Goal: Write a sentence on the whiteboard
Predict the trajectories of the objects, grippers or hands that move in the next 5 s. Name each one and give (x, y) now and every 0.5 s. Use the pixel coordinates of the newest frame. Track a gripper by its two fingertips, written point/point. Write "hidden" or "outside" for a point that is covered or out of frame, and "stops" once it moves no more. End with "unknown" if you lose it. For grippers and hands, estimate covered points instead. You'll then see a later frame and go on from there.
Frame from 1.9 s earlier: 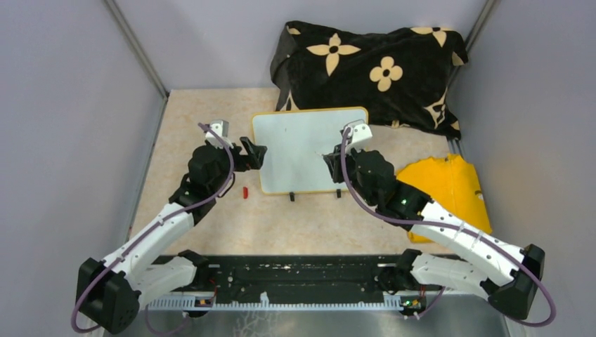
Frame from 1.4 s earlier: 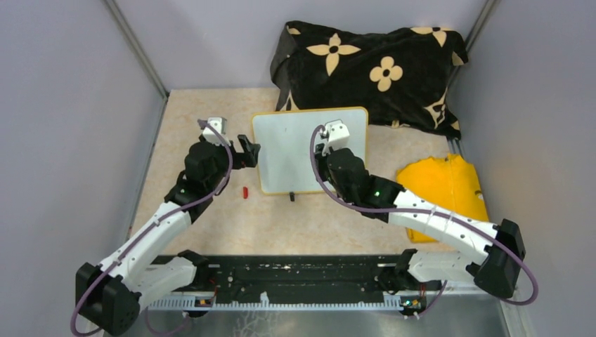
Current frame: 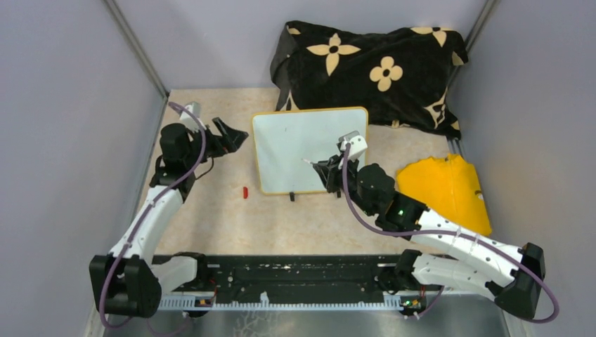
robot's left gripper: (228, 138)/(246, 133) (216, 140)/(237, 134) (217, 141)/(232, 139) (228, 140)/(238, 138) (234, 146)/(242, 143) (226, 143)/(241, 141) (245, 149)/(252, 151) (258, 159)/(259, 162) (261, 165)/(261, 166) (261, 164)/(261, 165) (263, 156)/(264, 158)
robot's right gripper: (315, 163)/(318, 162) (317, 161)/(320, 160) (317, 162)/(319, 160) (316, 162)/(319, 161) (317, 162)/(319, 161) (317, 162)/(319, 161) (317, 165)/(320, 163) (317, 165)/(320, 164) (314, 167)/(317, 166) (307, 168)/(309, 167) (304, 169)/(306, 168)

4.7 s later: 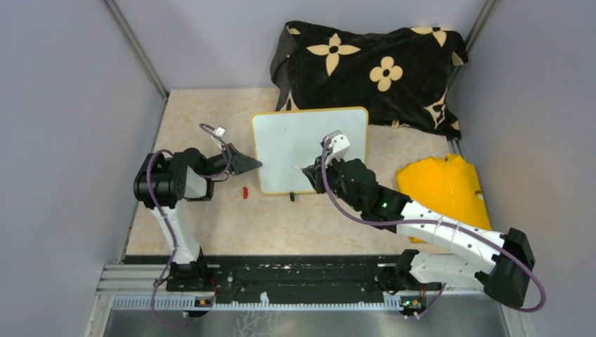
white marker with red tip: (307, 171) (306, 171) (304, 171) (303, 170) (297, 154) (292, 147) hidden hidden hidden hidden hidden
robot's right gripper: (305, 168)/(307, 167) (304, 170)/(306, 168) (304, 170)/(306, 169) (299, 166)/(301, 165) (293, 148)/(296, 147) (285, 140)/(287, 139) (284, 138)/(286, 137) (282, 137)/(284, 136) (279, 136)/(281, 136) (277, 141)/(280, 140) (283, 144)/(285, 143)

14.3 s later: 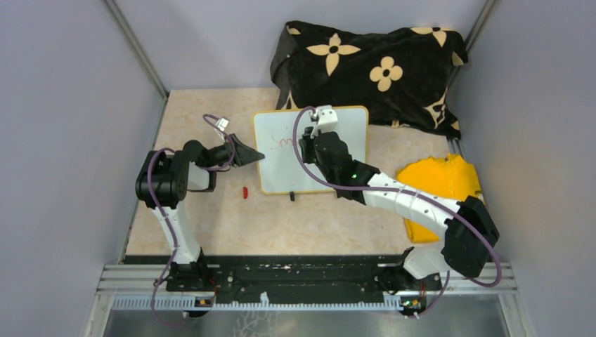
white marker with red tip: (304, 143) (304, 142) (304, 141) (304, 141) (308, 140) (311, 140) (311, 137) (310, 134) (312, 135) (315, 138) (318, 141)
robot's right gripper: (302, 140)/(304, 139) (300, 135)/(303, 135) (302, 136)/(304, 136) (302, 138)/(305, 138) (303, 143)/(306, 142) (306, 137)/(309, 137) (306, 131)/(308, 131) (308, 129)/(311, 128) (308, 130)/(311, 130) (311, 140)/(314, 140) (315, 143)/(318, 143)

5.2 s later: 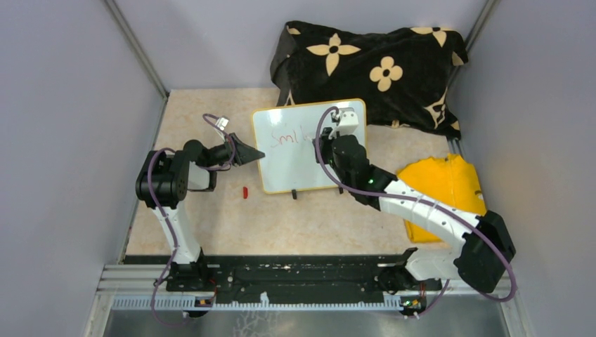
robot's right gripper: (316, 139)/(318, 139) (314, 140)/(317, 139) (319, 136)/(322, 136) (322, 135)/(325, 135) (323, 134)/(325, 134) (320, 130)/(323, 130) (316, 132)/(318, 132) (319, 139)/(322, 139) (328, 139)/(330, 139) (321, 143)/(323, 142) (314, 144)/(317, 143)

